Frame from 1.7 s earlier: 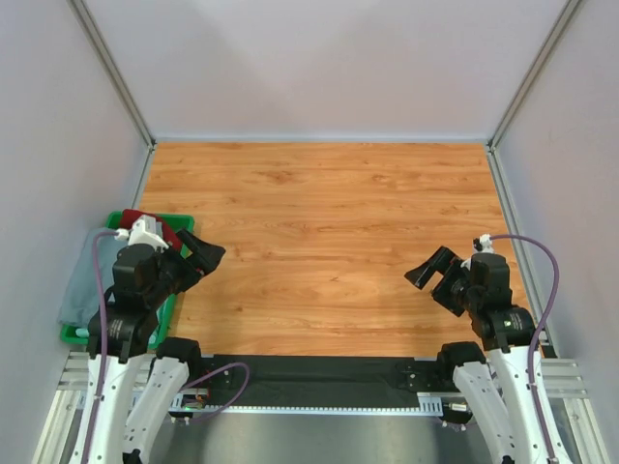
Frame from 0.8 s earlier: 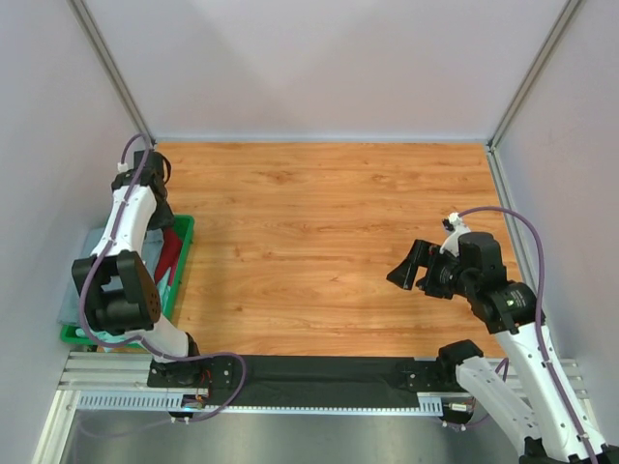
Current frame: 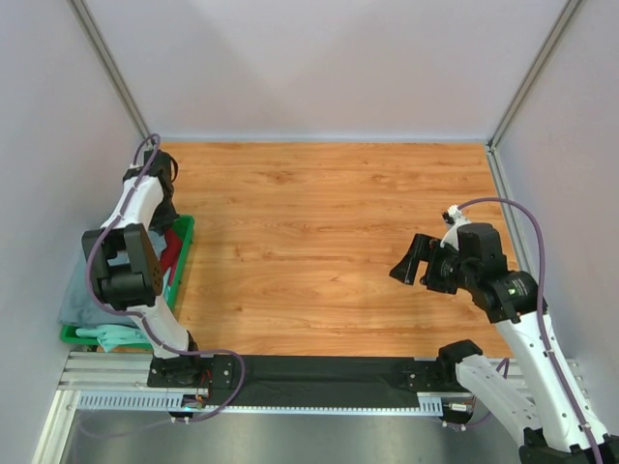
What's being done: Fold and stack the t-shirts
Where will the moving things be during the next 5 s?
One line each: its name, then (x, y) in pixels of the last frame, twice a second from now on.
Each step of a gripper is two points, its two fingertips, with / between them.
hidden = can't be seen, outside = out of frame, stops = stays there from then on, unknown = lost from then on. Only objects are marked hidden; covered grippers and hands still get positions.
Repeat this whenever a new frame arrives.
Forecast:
grey-blue t-shirt: (111, 276) (189, 262) (267, 247) (343, 266) (344, 281) (344, 283) (344, 283) (345, 282) (341, 267) (327, 251) (268, 260)
robot's left gripper: (159, 233)/(159, 233) (170, 193)/(170, 193) (226, 135)/(226, 135) (285, 262)/(285, 262) (247, 316)/(259, 315) (258, 324)/(274, 321) (273, 326)/(285, 322) (276, 322)/(280, 321) (278, 261)/(278, 261) (241, 201)/(241, 201) (141, 202)/(141, 202)
robot's right gripper: (391, 273)/(419, 279) (384, 277)/(411, 283) (382, 270)/(408, 277) (364, 288)/(383, 290) (321, 286)/(342, 287) (320, 265)/(344, 272) (320, 264)/(341, 271) (327, 266)/(336, 269) (341, 238)/(341, 238) (395, 212)/(395, 212) (348, 180)/(348, 180)

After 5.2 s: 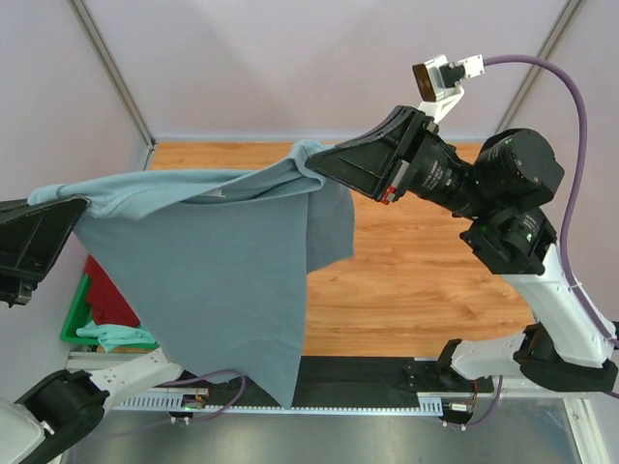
grey-blue t-shirt: (215, 253) (294, 230) (359, 191) (391, 199) (359, 234) (340, 260) (322, 285) (323, 280) stops
robot's left gripper: (82, 187)/(82, 187) (223, 142)/(223, 142) (237, 119)/(237, 119) (287, 182)/(287, 182) (238, 263)/(239, 262) (234, 276)/(247, 275) (291, 290)/(295, 290) (293, 250)/(305, 249) (275, 302)/(285, 303) (260, 338)/(274, 339) (259, 335)/(259, 335)
robot's right gripper: (311, 152)/(311, 152) (382, 165)/(382, 165) (443, 98)/(443, 98) (501, 74)/(501, 74) (303, 149)/(319, 143) (361, 254)/(384, 253) (401, 300)/(404, 302) (399, 243)/(407, 248) (400, 265)/(424, 276) (394, 322)/(418, 339) (410, 330)/(410, 330)

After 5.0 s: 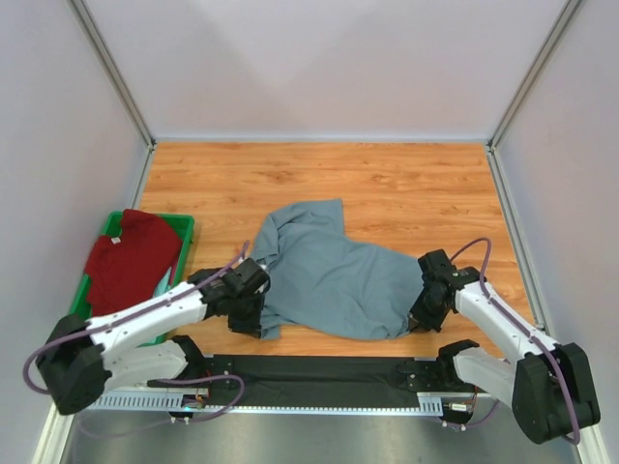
grey-blue t-shirt: (323, 279) (324, 266) (320, 265) (319, 263) (317, 256) (318, 243) stops
robot's left gripper: (259, 335)/(259, 335) (249, 278)/(249, 278) (250, 278)/(269, 283) (246, 286)/(251, 285) (242, 259)/(248, 259) (227, 260)/(242, 257) (251, 298)/(272, 295) (260, 289)/(260, 289) (250, 301)/(250, 301) (209, 241)/(233, 241) (205, 282)/(221, 278)
robot's right gripper: (410, 330)/(410, 330) (414, 243)/(416, 244) (404, 251)/(422, 258) (425, 283)/(429, 285) (426, 268)/(430, 271) (419, 245)/(436, 253) (391, 266)/(409, 275) (390, 274)/(408, 283) (389, 275)/(406, 285) (387, 278)/(404, 287) (313, 293)/(330, 295)

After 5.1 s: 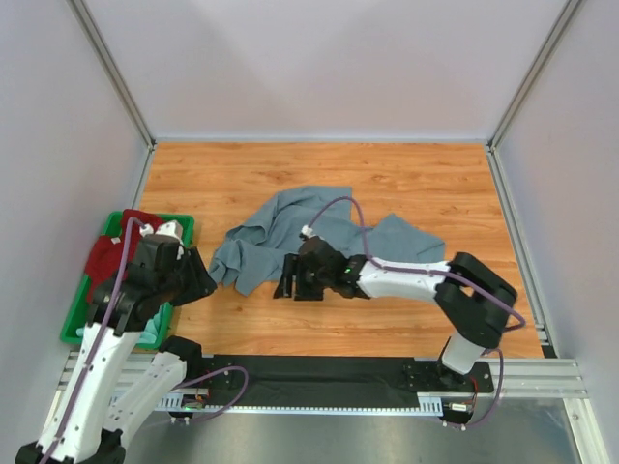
robot's left gripper: (200, 290)/(215, 284) (197, 311)/(210, 305) (195, 305)/(209, 300) (193, 302)/(213, 296) (206, 318)/(228, 311) (205, 319)/(223, 310) (202, 321)/(218, 311) (224, 326)/(245, 315) (247, 327)/(266, 319) (290, 318)/(300, 318) (306, 332)/(319, 339)
robot's right gripper: (276, 295)/(295, 297) (246, 292)/(260, 297) (242, 290)/(250, 294) (267, 283)/(267, 283) (271, 304)/(289, 301) (236, 289)/(256, 285) (247, 279)/(250, 278) (291, 293)/(291, 293) (314, 289)/(330, 284) (341, 295)/(351, 293) (380, 286)/(391, 287)

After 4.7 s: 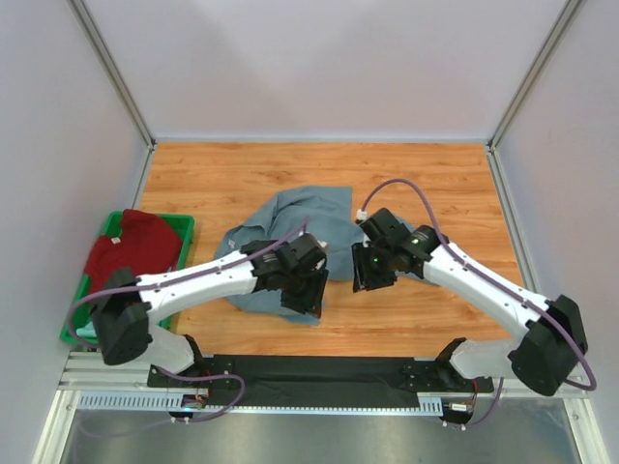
robot's left gripper: (306, 312)/(320, 315) (303, 329)/(316, 336) (310, 318)/(323, 325) (315, 320)/(315, 320) (299, 309)/(299, 309) (286, 305)/(286, 305) (273, 300)/(273, 300) (259, 284)/(259, 284) stops
robot's right gripper: (355, 290)/(365, 288) (384, 288)/(394, 289) (389, 296)/(399, 297) (391, 295)/(401, 297) (406, 262)/(414, 266) (412, 264)/(419, 270) (410, 264)/(416, 269) (412, 264)/(416, 268) (416, 258)/(419, 261) (415, 263)/(421, 268) (417, 266)/(418, 268)

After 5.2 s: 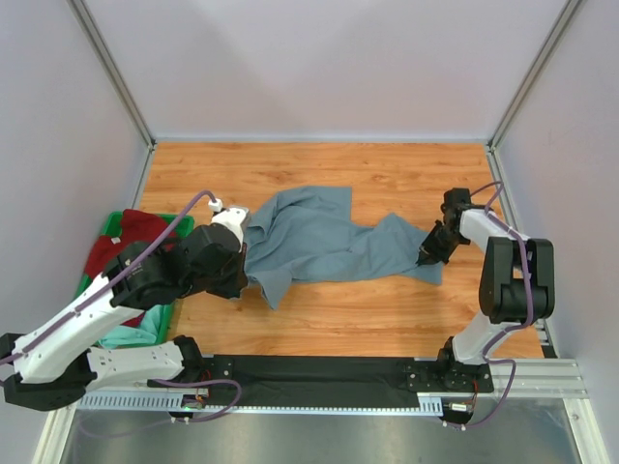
grey-blue t-shirt: (319, 244) (324, 237) (347, 188) (311, 173) (283, 226) (300, 264) (334, 256) (330, 182) (273, 184) (286, 249) (339, 271)
robot's left gripper: (247, 281)/(247, 281) (228, 212)/(228, 212) (208, 99)/(208, 99) (130, 51)/(130, 51) outside (243, 91)/(243, 91) (279, 132)/(279, 132) (238, 47)/(238, 47) (68, 62)/(68, 62) (93, 30)/(93, 30) (278, 102)/(278, 102)
robot's right gripper: (419, 263)/(419, 263) (438, 223)/(438, 223) (485, 106)/(485, 106) (511, 126)/(511, 126) (535, 160)/(535, 160) (470, 171)/(470, 171) (449, 185)/(449, 185) (481, 140)/(481, 140) (534, 156)/(534, 156) (537, 150)/(537, 150) (470, 167)/(470, 167)

